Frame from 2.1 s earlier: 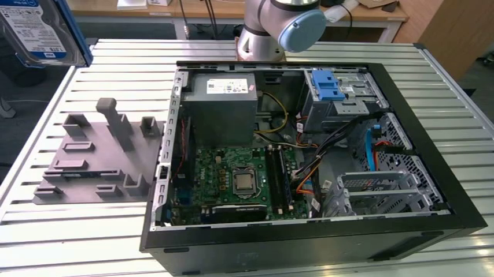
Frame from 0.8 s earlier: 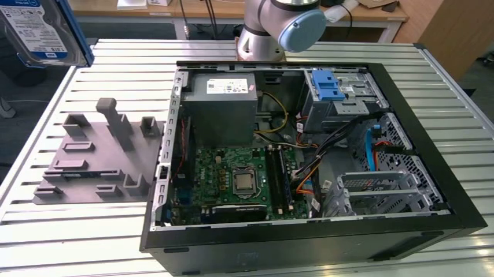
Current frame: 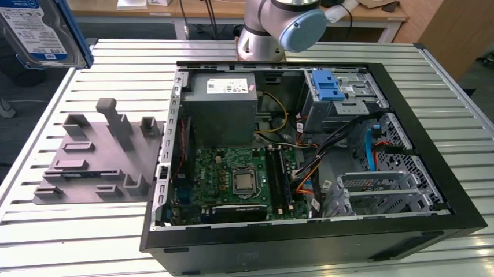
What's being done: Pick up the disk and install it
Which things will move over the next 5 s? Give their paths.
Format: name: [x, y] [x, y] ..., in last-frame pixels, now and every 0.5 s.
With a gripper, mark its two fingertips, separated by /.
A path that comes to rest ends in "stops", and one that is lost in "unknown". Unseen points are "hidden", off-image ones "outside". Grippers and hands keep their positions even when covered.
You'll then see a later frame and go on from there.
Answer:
hard disk in blue caddy: [42, 28] [44, 28] [46, 29] [49, 29] [52, 29] [54, 29] [57, 30] [58, 31] [59, 32] [61, 33] [63, 33]
gripper: outside outside outside outside outside/[3, 6] outside/[7, 6] outside/[9, 6] outside/[10, 7] outside/[10, 9] [22, 1]/[12, 10] [25, 1]/[16, 10]

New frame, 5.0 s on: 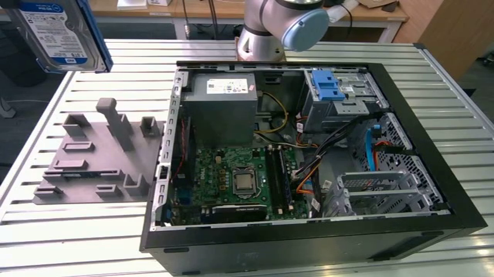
hard disk in blue caddy: [63, 33] [65, 33] [66, 33] [68, 33] [70, 34] [71, 34] [73, 34] [74, 34] [76, 34] stops
gripper: [25, 1]/[16, 10] [27, 1]/[18, 10] [29, 1]/[19, 10] [30, 1]/[20, 10] [33, 1]/[24, 10] [33, 1]/[24, 10] [35, 1]/[26, 11] [38, 2]/[29, 11] [39, 2]/[30, 11] stops

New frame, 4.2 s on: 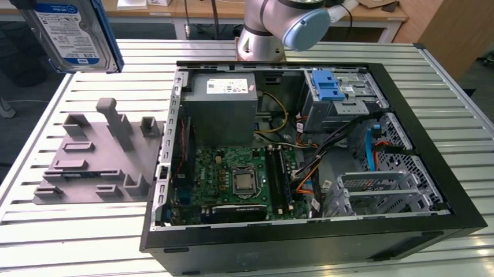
hard disk in blue caddy: [76, 34] [78, 34] [80, 34] [81, 34] [83, 34] [85, 34] [87, 34] [89, 34] [91, 34] stops
gripper: [39, 2]/[31, 11] [41, 2]/[32, 11] [42, 2]/[34, 11] [44, 2]/[35, 11] [47, 2]/[38, 11] [49, 2]/[41, 11] [51, 2]/[43, 11] [54, 2]/[45, 11] [55, 2]/[47, 11] [57, 2]/[49, 11] [59, 2]/[52, 11]

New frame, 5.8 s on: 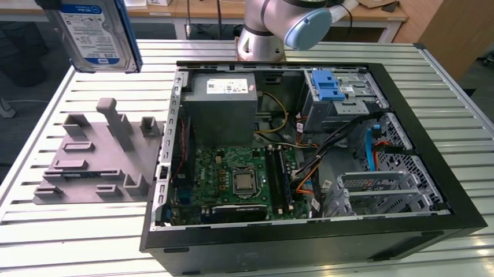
hard disk in blue caddy: [97, 34] [99, 34] [101, 34] [102, 34] [104, 34] [106, 34] [108, 34] [110, 34] [112, 34] [114, 34] [116, 34]
gripper: [63, 2]/[55, 11] [64, 2]/[57, 11] [66, 2]/[59, 11] [68, 2]/[61, 11] [70, 2]/[63, 11] [72, 2]/[65, 11] [75, 2]/[68, 11] [77, 2]/[70, 11] [79, 2]/[72, 11] [81, 2]/[75, 11] [84, 2]/[77, 11]

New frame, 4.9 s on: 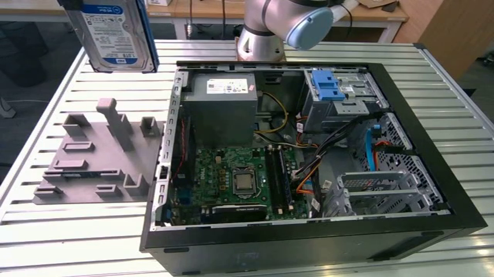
hard disk in blue caddy: [116, 34] [118, 34] [120, 34] [121, 34] [123, 34] [126, 34] [128, 34] [130, 34] [132, 34] [134, 34] [136, 34]
gripper: [83, 2]/[77, 11] [86, 2]/[79, 11] [88, 2]/[82, 11] [90, 2]/[84, 11] [92, 2]/[86, 11] [95, 3]/[88, 11] [97, 3]/[91, 11] [99, 3]/[93, 12] [101, 3]/[95, 12] [103, 3]/[98, 12] [106, 3]/[100, 12]

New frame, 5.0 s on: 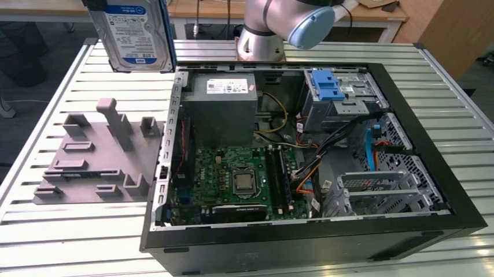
hard disk in blue caddy: [136, 34] [138, 34] [140, 34] [142, 34] [144, 34] [147, 34] [149, 34] [151, 34] [154, 34] stops
gripper: [106, 3]/[100, 12] [108, 3]/[103, 12] [111, 3]/[105, 12] [113, 3]/[108, 12] [116, 3]/[111, 12] [119, 3]/[114, 12] [121, 3]/[117, 12] [124, 3]/[120, 12] [127, 3]/[122, 12] [129, 3]/[125, 12] [131, 3]/[127, 12]

